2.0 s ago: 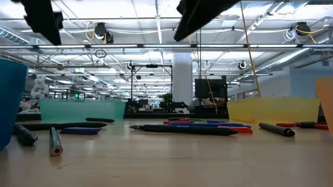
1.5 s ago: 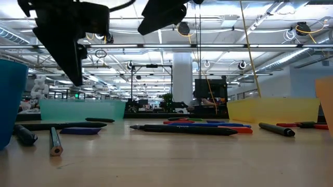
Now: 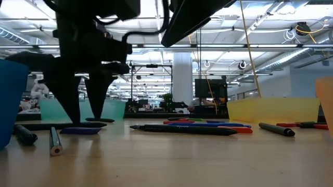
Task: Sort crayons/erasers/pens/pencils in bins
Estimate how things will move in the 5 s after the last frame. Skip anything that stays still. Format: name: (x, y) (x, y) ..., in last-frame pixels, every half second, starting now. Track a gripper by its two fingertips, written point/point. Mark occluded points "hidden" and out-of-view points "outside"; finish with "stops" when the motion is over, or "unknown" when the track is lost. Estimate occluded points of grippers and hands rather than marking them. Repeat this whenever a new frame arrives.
green pencil: (55, 140) (55, 140) (60, 137) (78, 136) (78, 136) (78, 136) (78, 136) (78, 136) (77, 137) (78, 137) (88, 136)
blue plastic bin: (9, 103) (9, 103) (22, 100) (23, 104) (23, 104) (16, 104) (9, 104) stops
purple eraser: (81, 131) (81, 131) (107, 130) (110, 130) (110, 130) (110, 130) (110, 130) (112, 130) (114, 131) stops
black pen: (24, 135) (24, 135) (22, 133) (49, 132) stops
robot's left gripper: (97, 117)/(78, 121) (63, 123)/(32, 123) (112, 121)/(92, 127) (107, 112)/(88, 113) (50, 109)/(28, 110) outside (84, 81)/(53, 76) (120, 109)/(95, 111) (100, 131)/(88, 133) (102, 135)/(89, 138) (97, 131)/(85, 132)
robot's right gripper: (165, 35)/(159, 45) (163, 34)/(159, 45) (165, 33)/(162, 45) (168, 36)/(165, 47) (169, 36)/(164, 47) (177, 33)/(169, 45) (177, 8)/(168, 23) outside outside outside outside

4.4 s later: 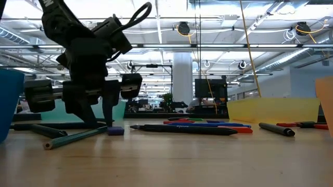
green pencil: (76, 137) (86, 137) (95, 136) (105, 136) (114, 137) (118, 137) (121, 137) hidden (156, 129) stops
blue plastic bin: (8, 104) (8, 104) (8, 104) (8, 104) (7, 103) (6, 99) stops
purple eraser: (116, 131) (116, 131) (116, 131) (119, 131) (128, 132) (133, 132) stops
black pen: (59, 126) (59, 126) (59, 126) (59, 126) (58, 126) (53, 126) stops
robot's left gripper: (105, 133)/(93, 136) (97, 137)/(85, 138) (91, 131)/(79, 132) (99, 141)/(85, 141) (105, 152)/(89, 153) (110, 159)/(95, 162) (110, 155)/(107, 156) (129, 76)/(128, 76) outside (128, 59)/(122, 54) (121, 106)/(111, 107)

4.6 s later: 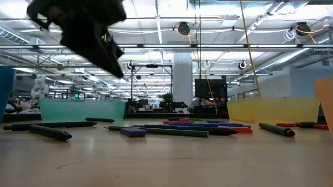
green pencil: (157, 131) (157, 131) (163, 131) (172, 131) (175, 131) (171, 131) (164, 130) (162, 124) (155, 109) (156, 100) (157, 97)
black pen: (50, 132) (50, 132) (50, 132) (35, 133) (28, 134) (25, 135) stops
robot's left gripper: (122, 76)/(114, 70) (122, 116)/(113, 118) (131, 141)/(128, 142) (142, 148)/(137, 151) (139, 150)/(133, 153) (137, 146)/(136, 146) (134, 139)/(133, 139) (133, 127)/(132, 126) (135, 104)/(134, 104) (136, 99)/(135, 98) (135, 98)/(133, 96)
robot's right gripper: outside outside outside outside outside outside (172, 70)/(163, 76) (168, 101)/(164, 102) (160, 101)/(159, 99) (168, 108)/(167, 106) (168, 108)/(168, 108)

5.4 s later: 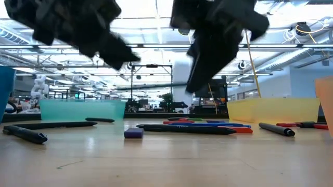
green pencil: (169, 85) (236, 79) hidden hidden hidden hidden hidden hidden hidden hidden hidden
red crayon: (289, 125) (289, 125) (289, 125) (289, 125) (289, 125) (288, 125) (282, 116) (274, 90) hidden hidden hidden
dark green crayon: (303, 123) (303, 123) (303, 123) (303, 123) (303, 123) (303, 123) (300, 123) (292, 123) stops
robot's left gripper: (139, 61)/(129, 51) (120, 18)/outside (115, 4)/outside (118, 0)/outside stops
robot's right gripper: (184, 93)/(183, 93) (251, 63)/(252, 63) (269, 105)/(270, 105) (248, 90)/(250, 91) (281, 99)/(271, 100) (291, 133)/(279, 130) (280, 130)/(279, 129) (274, 53)/(273, 53) outside outside (302, 99)/(288, 98)

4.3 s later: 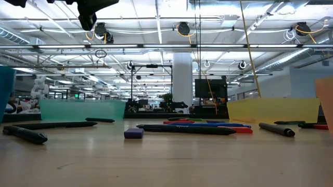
dark green crayon: (290, 123) (290, 123) (290, 123) (290, 123) (290, 123) (292, 117) (299, 92) hidden hidden hidden hidden
robot's right gripper: outside (304, 80)/(291, 79) (298, 115)/(284, 113) (290, 126)/(277, 124) (287, 128)/(285, 128) (297, 126)/(295, 126) (298, 77)/(295, 77) outside outside (202, 86)/(195, 87) (206, 125)/(201, 123)

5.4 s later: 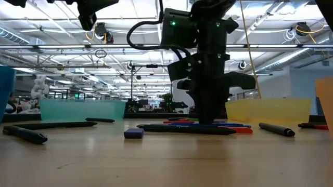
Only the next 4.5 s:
robot's right gripper: (210, 137)/(208, 136) (215, 100)/(214, 100) outside outside (284, 22)/(267, 33) (164, 78)/(162, 79) (167, 126)/(164, 124) (178, 139)/(177, 139) (195, 63)/(194, 63) outside

